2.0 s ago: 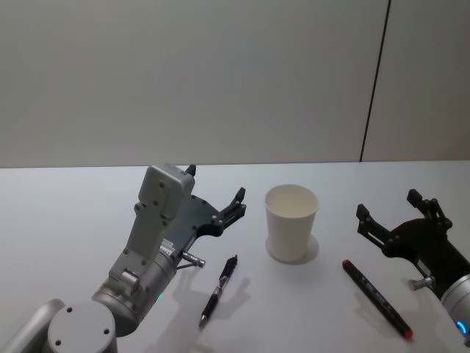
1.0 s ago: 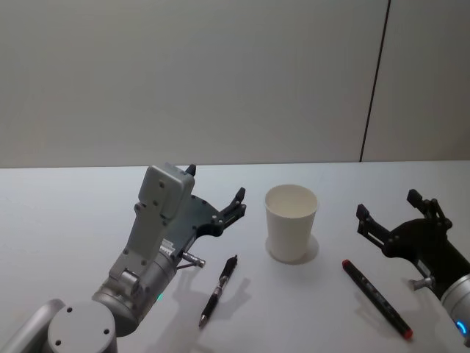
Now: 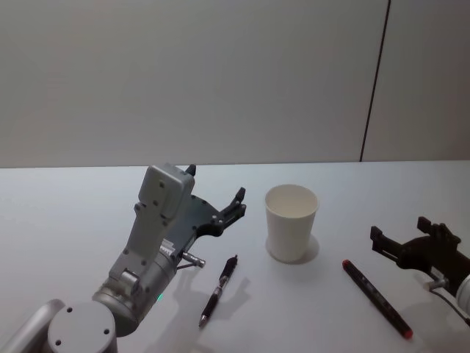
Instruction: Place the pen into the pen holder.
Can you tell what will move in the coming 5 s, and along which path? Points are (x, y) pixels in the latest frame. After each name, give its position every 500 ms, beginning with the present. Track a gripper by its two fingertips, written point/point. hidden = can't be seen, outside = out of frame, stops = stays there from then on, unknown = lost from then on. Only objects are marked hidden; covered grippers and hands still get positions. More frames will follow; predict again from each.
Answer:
black marker with red ends: (377, 299) (377, 299) (377, 299) (377, 299) (377, 299) (377, 299) (375, 298) (376, 286) (378, 260) (375, 230) (366, 199)
robot's right gripper: (374, 233)/(419, 222) (370, 247)/(414, 235) (356, 260)/(398, 247) (331, 270)/(371, 256) (327, 277)/(365, 265) (340, 276)/(362, 271) (351, 275)/(359, 273) (352, 260)/(360, 258) (353, 231)/(361, 228) (352, 200)/(360, 197) (345, 168)/(353, 164)

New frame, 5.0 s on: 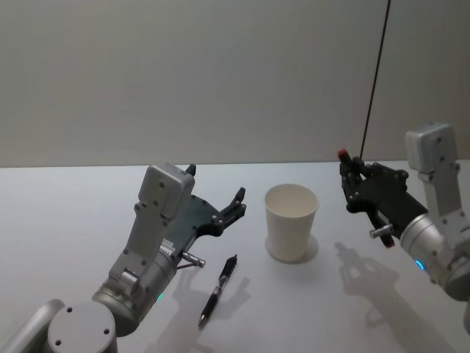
black marker with red ends: (366, 199) (351, 168) (328, 154) (313, 154) (305, 159) (298, 168) (291, 177) (284, 187) (285, 204) (288, 214) (289, 217)
white paper cup: (291, 223) (291, 223) (291, 223) (291, 223) (292, 223) (294, 222) (297, 222) (303, 223) (300, 223) stops
robot's right gripper: (345, 168)/(353, 164) (329, 140)/(337, 135) (305, 128)/(312, 122) (289, 132)/(296, 125) (282, 135)/(289, 128) (273, 143)/(279, 136) (266, 155)/(272, 148) (260, 163)/(266, 156) (256, 167)/(269, 155) (249, 176)/(279, 149) (248, 180)/(285, 146)

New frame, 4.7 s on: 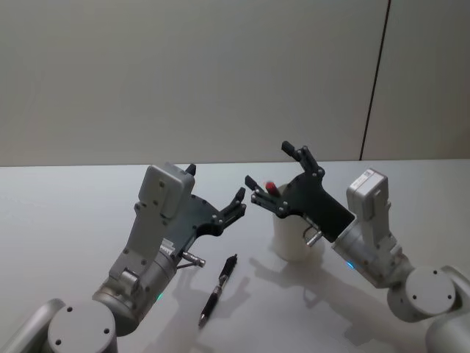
robot's left gripper: (193, 170)/(240, 193) (193, 170)/(240, 193) (193, 170)/(240, 193) (193, 170)/(240, 193) (193, 169)/(240, 193) (193, 170)/(240, 193) (193, 170)/(240, 193) (193, 169)/(240, 193) (193, 170)/(240, 194) (193, 182)/(237, 204) (192, 198)/(234, 217)
robot's right gripper: (248, 179)/(283, 146) (251, 180)/(288, 146) (263, 177)/(304, 143) (295, 154)/(341, 126) (344, 136)/(393, 120) (366, 156)/(413, 148) (355, 189)/(403, 183) (349, 202)/(399, 195) (347, 206)/(397, 199) stops

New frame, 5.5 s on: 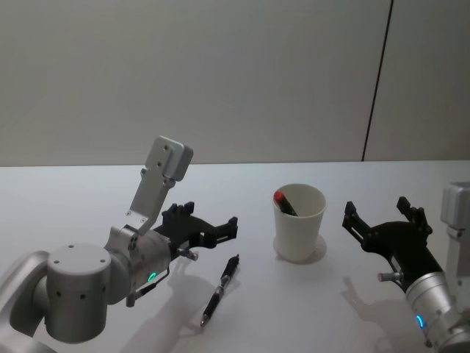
black ballpoint pen: (219, 290) (219, 290) (219, 290) (218, 290) (217, 290) (217, 290) (218, 291) (218, 291) (217, 290) (207, 259) (193, 224)
robot's left gripper: (189, 209)/(230, 225) (188, 233)/(229, 247) (188, 258)/(228, 273) (182, 270)/(222, 286) (179, 276)/(220, 294) (190, 285)/(218, 298) (197, 294)/(215, 302) (202, 300)/(215, 305) (205, 299)/(212, 303) (199, 276)/(206, 280) (180, 234)/(187, 237)

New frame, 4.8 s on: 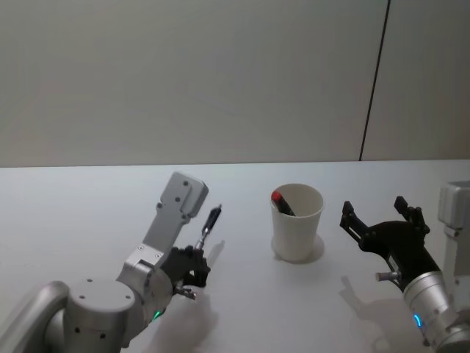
black ballpoint pen: (201, 241) (181, 198) (181, 163) (205, 147) (236, 157) (269, 173) (297, 187) (303, 193) stops
robot's left gripper: (190, 254)/(197, 257) (169, 210)/(176, 213) (170, 177)/(177, 179) (193, 164)/(200, 168) (226, 168)/(233, 173) (262, 185)/(267, 192) (277, 199)/(282, 207) (282, 203)/(286, 211) stops
robot's right gripper: (347, 207)/(397, 201) (347, 207)/(397, 201) (347, 207)/(397, 201) (347, 207)/(397, 201) (347, 207)/(397, 201) (347, 207)/(397, 201) (347, 207)/(397, 201) (337, 211)/(385, 202) (326, 222)/(371, 207) (328, 231)/(373, 212) (328, 235)/(368, 214)

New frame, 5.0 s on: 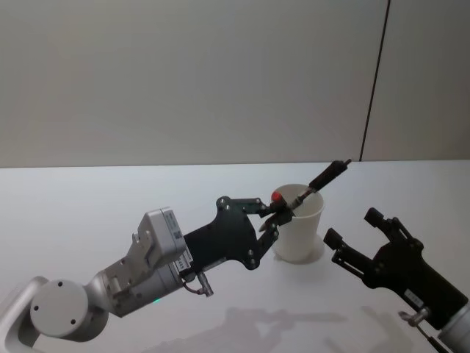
black ballpoint pen: (305, 195) (308, 195) (308, 195) (306, 195) (305, 195) (305, 195) (305, 195) (305, 194) (306, 193) (308, 190) (313, 185)
robot's left gripper: (284, 205)/(288, 213) (283, 205)/(288, 213) (283, 205)/(288, 213) (283, 205)/(288, 213) (283, 205)/(288, 213) (283, 205)/(288, 213) (283, 205)/(288, 213) (284, 205)/(288, 213) (284, 205)/(288, 213) (283, 205)/(288, 214) (280, 193)/(297, 225)
robot's right gripper: (328, 235)/(368, 214) (332, 231)/(364, 209) (339, 217)/(367, 198) (328, 210)/(352, 192) (309, 206)/(332, 188) (303, 200)/(326, 181) (309, 187)/(324, 175) (323, 177)/(327, 174) (325, 174)/(328, 171) (327, 170)/(330, 167) (329, 167)/(332, 164)

